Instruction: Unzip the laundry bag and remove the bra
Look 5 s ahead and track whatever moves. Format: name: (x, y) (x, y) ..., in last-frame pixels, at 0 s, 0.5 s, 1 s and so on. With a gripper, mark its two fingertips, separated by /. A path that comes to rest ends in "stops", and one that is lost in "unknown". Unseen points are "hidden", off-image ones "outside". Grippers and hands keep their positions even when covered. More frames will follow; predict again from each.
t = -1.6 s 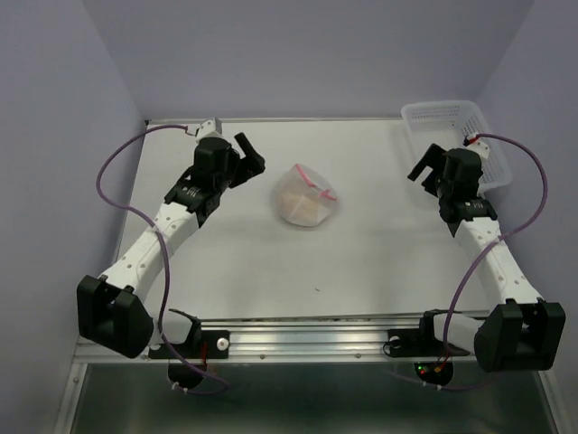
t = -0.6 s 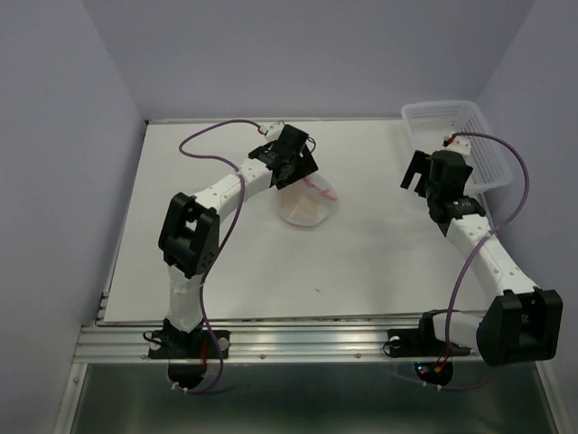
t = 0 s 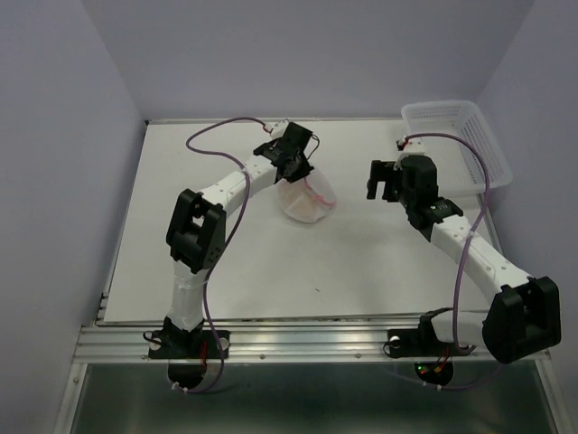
white mesh laundry bag with pink zipper: (307, 195) (302, 202) (297, 209) (288, 217) (290, 222) (294, 224) stops
beige bra: (303, 201) (299, 208) (295, 215) (285, 221) (287, 226) (291, 228) stops
robot's left gripper: (305, 175)/(305, 175) (302, 178)/(302, 178) (296, 186)/(296, 186) (287, 191)/(287, 191) (288, 198)/(288, 198) (293, 203)/(293, 203) stops
robot's right gripper: (369, 182)/(399, 181) (301, 208)/(326, 194) (296, 210)/(320, 208) (299, 213)/(313, 214) (300, 215)/(315, 216) (301, 222)/(314, 222) (306, 219)/(312, 220) (309, 219)/(313, 220) (308, 215)/(313, 216) (310, 217)/(314, 218) (316, 217)/(316, 217)

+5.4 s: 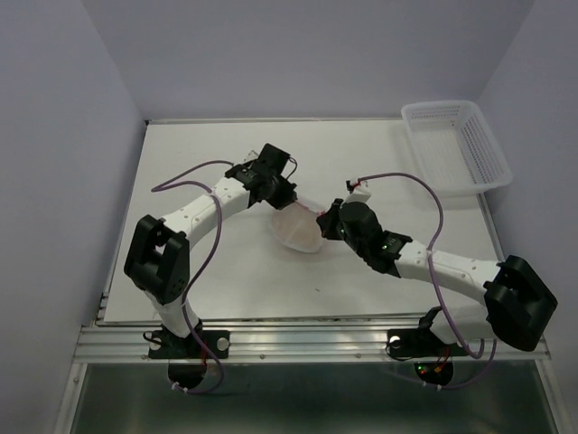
white mesh laundry bag with pink zipper: (298, 224) (293, 212) (290, 206) (288, 209) (283, 211) (281, 211) (276, 206) (278, 198) (280, 198) (290, 191) (312, 189)
beige bra: (296, 228) (289, 217) (285, 213) (285, 216) (281, 218) (279, 220) (275, 215) (275, 210) (276, 212) (285, 204) (310, 195)
robot's left gripper: (293, 198)/(293, 198) (290, 184)/(290, 184) (272, 174)/(297, 168) (279, 194)/(306, 188) (287, 213)/(306, 207) (296, 209)/(296, 209) (288, 201)/(288, 201) (286, 194)/(286, 194) (275, 190)/(275, 190) (278, 180)/(278, 180) (276, 162)/(297, 157)
robot's right gripper: (320, 218)/(320, 218) (328, 223)/(328, 223) (318, 225)/(318, 225) (308, 225)/(308, 225) (296, 224)/(296, 224) (295, 220)/(295, 220) (297, 214)/(297, 214) (298, 209)/(298, 209) (315, 210)/(315, 210) (323, 204)/(323, 204) (304, 226)/(304, 226)

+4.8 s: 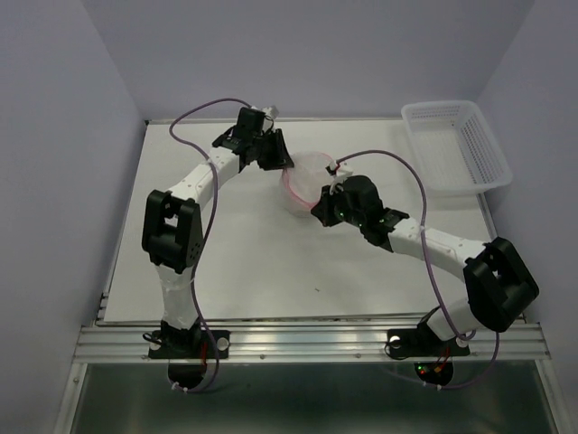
white mesh laundry bag with pink zipper: (307, 184) (319, 196) (320, 196) (321, 195) (320, 194) (316, 190) (322, 183) (330, 206) (331, 212) (331, 214) (326, 209)
beige bra: (304, 191) (319, 202) hidden hidden hidden (315, 201) (320, 196) (329, 216) (331, 222) (331, 222) (325, 217)
robot's left gripper: (286, 165)/(293, 163) (265, 171)/(288, 166) (288, 202)/(307, 197) (304, 198)/(307, 197) (307, 191)/(307, 191) (296, 185)/(296, 185) (301, 168)/(301, 168) (287, 170)/(306, 166) (291, 192)/(311, 189) (314, 205)/(314, 205) (312, 198)/(312, 198)
robot's right gripper: (310, 213)/(310, 213) (306, 225)/(306, 225) (306, 216)/(306, 216) (305, 216)/(305, 216) (320, 209)/(320, 209) (347, 201)/(347, 201) (338, 201)/(338, 201) (313, 218)/(313, 218) (311, 221)/(311, 221) (313, 221)/(313, 221) (322, 215)/(322, 215)

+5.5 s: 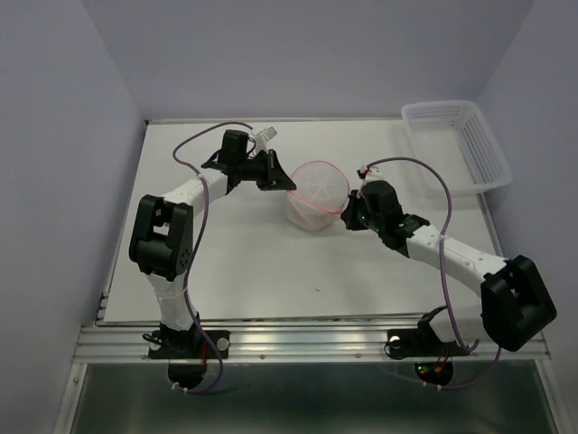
white mesh laundry bag with pink zipper: (317, 195) (324, 199) (329, 201) (332, 203) (335, 205) (339, 206) (342, 210) (342, 216) (341, 218) (341, 219) (337, 213)
beige bra: (313, 205) (321, 208) (325, 211) (329, 212) (332, 213) (335, 214) (338, 214) (338, 217) (338, 217) (338, 219) (335, 215)
robot's left gripper: (295, 186)/(295, 186) (293, 186)/(298, 186) (288, 188)/(305, 188) (296, 203)/(307, 201) (310, 206)/(310, 206) (313, 214)/(313, 214) (315, 213)/(315, 213) (314, 215)/(314, 215) stops
robot's right gripper: (343, 215)/(343, 215) (352, 202)/(352, 202) (352, 209)/(352, 209) (344, 238)/(360, 234) (338, 182)/(365, 174) (327, 173)/(356, 174) (335, 184)/(358, 182) (345, 197)/(345, 197) (322, 192)/(332, 189) (321, 207)/(332, 204) (344, 193)/(344, 193)

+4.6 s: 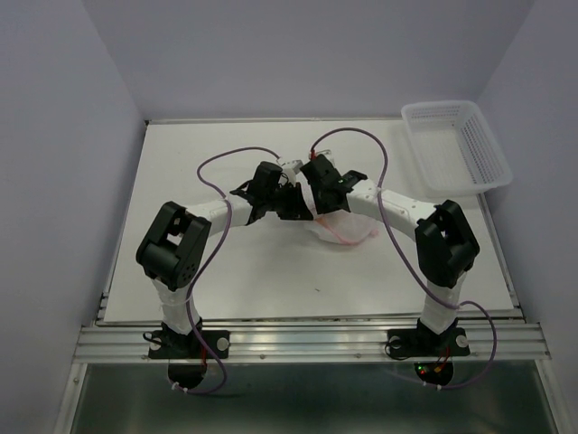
white mesh laundry bag with pink zipper: (341, 220) (336, 212) (343, 217) (349, 222) (351, 225) (348, 227) (335, 233) (338, 231) (332, 205) (329, 208) (324, 225)
beige bra: (338, 220) (335, 214) (333, 214) (328, 216) (325, 218) (321, 216) (314, 212) (311, 208) (315, 194) (314, 189) (310, 187)
robot's left gripper: (313, 217)/(313, 217) (310, 214)/(310, 214) (312, 204)/(312, 204) (321, 196)/(321, 196) (311, 203)/(311, 203) (312, 197)/(312, 197) (316, 191)/(316, 191) (314, 192)/(314, 192) (282, 193)/(282, 193) (290, 193)/(290, 193) (298, 194)/(298, 194)
robot's right gripper: (324, 206)/(330, 205) (351, 189)/(351, 189) (382, 235)/(385, 236) (364, 199)/(386, 202) (328, 206)/(352, 203) (318, 206)/(338, 201) (301, 210)/(320, 200) (313, 208)/(313, 208) (321, 188)/(322, 188) (314, 190)/(315, 190) (301, 210)/(301, 210)

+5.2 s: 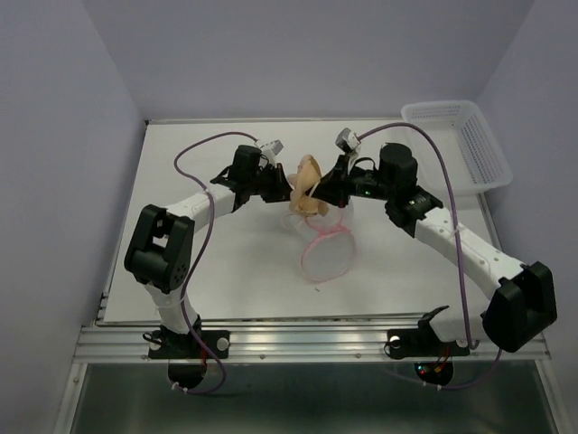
white mesh laundry bag with pink zipper: (322, 232) (316, 221) (308, 204) (305, 199) (301, 194) (301, 193) (301, 193) (304, 192) (309, 188) (315, 185) (314, 184)
beige bra: (308, 186) (395, 144) (466, 118) (459, 137) (452, 156) stops
robot's left gripper: (298, 197)/(298, 197) (293, 195)/(293, 195) (264, 178)/(264, 178) (262, 180)/(262, 180) (248, 189)/(270, 180) (222, 179)/(246, 166) (214, 200)/(237, 184) (212, 205)/(235, 188) (213, 206)/(236, 189) (221, 212)/(244, 197) (223, 234)/(245, 219)
robot's right gripper: (306, 191)/(306, 191) (382, 106)/(383, 106) (466, 115)/(470, 117) (437, 119)/(466, 131) (410, 146)/(439, 155) (392, 171)/(417, 178) (341, 202)/(363, 205) (357, 207)/(358, 207) (384, 169)/(384, 169) (367, 150)/(367, 150) (320, 156)/(320, 156)

